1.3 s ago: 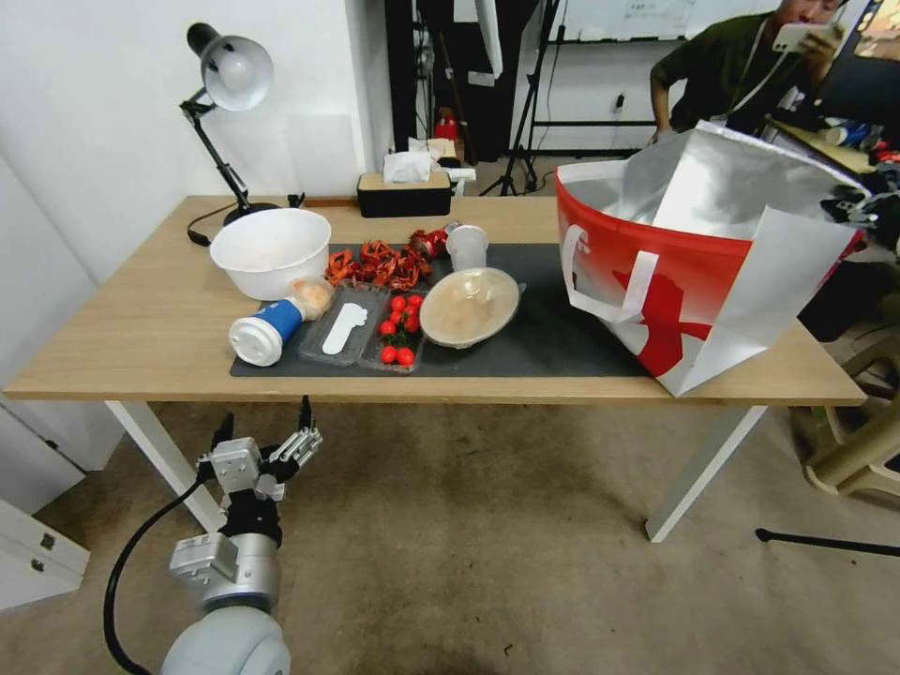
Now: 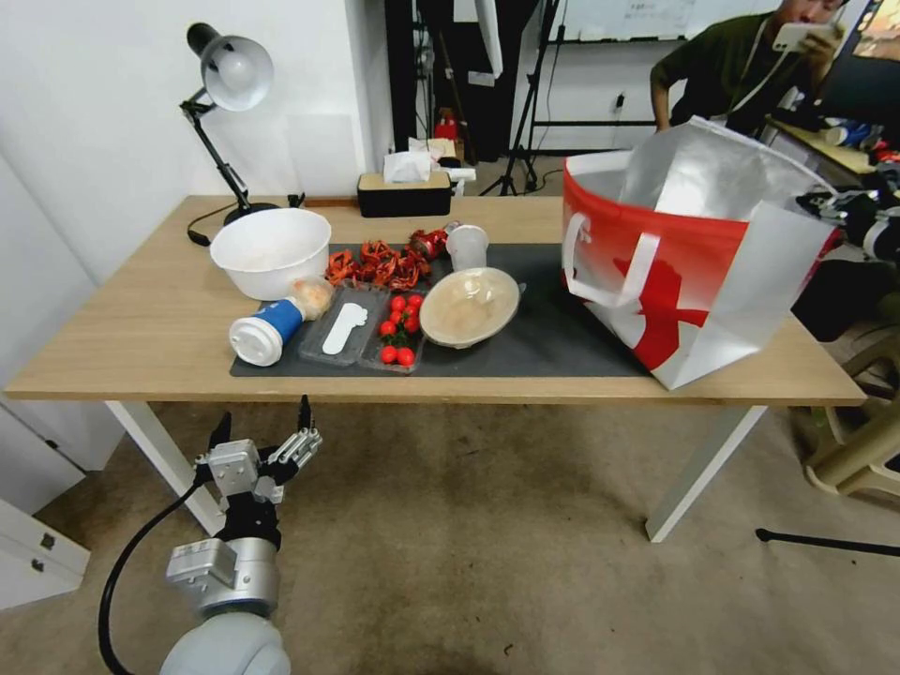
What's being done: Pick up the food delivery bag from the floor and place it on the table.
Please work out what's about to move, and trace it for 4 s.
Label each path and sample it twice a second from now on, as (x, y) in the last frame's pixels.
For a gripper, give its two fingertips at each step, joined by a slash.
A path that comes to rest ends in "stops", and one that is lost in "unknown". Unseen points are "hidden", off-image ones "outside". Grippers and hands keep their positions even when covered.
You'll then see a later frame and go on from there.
red and white delivery bag: (696, 250) (715, 259) stops
robot's left gripper: (232, 413)/(306, 396) (232, 414)/(306, 397) (229, 411)/(304, 394) (227, 404)/(303, 387) (227, 396)/(304, 382) (235, 396)/(312, 385) (256, 411)/(331, 405) (263, 422)/(336, 418) (265, 424)/(337, 420)
robot's right gripper: (806, 204)/(804, 199) (846, 196)/(820, 164) (876, 180)/(824, 144) (814, 145)/(751, 139) (726, 175)/(663, 182) (717, 309)/(642, 326) (719, 398)/(647, 400) (689, 419)/(622, 420) (684, 418)/(617, 420)

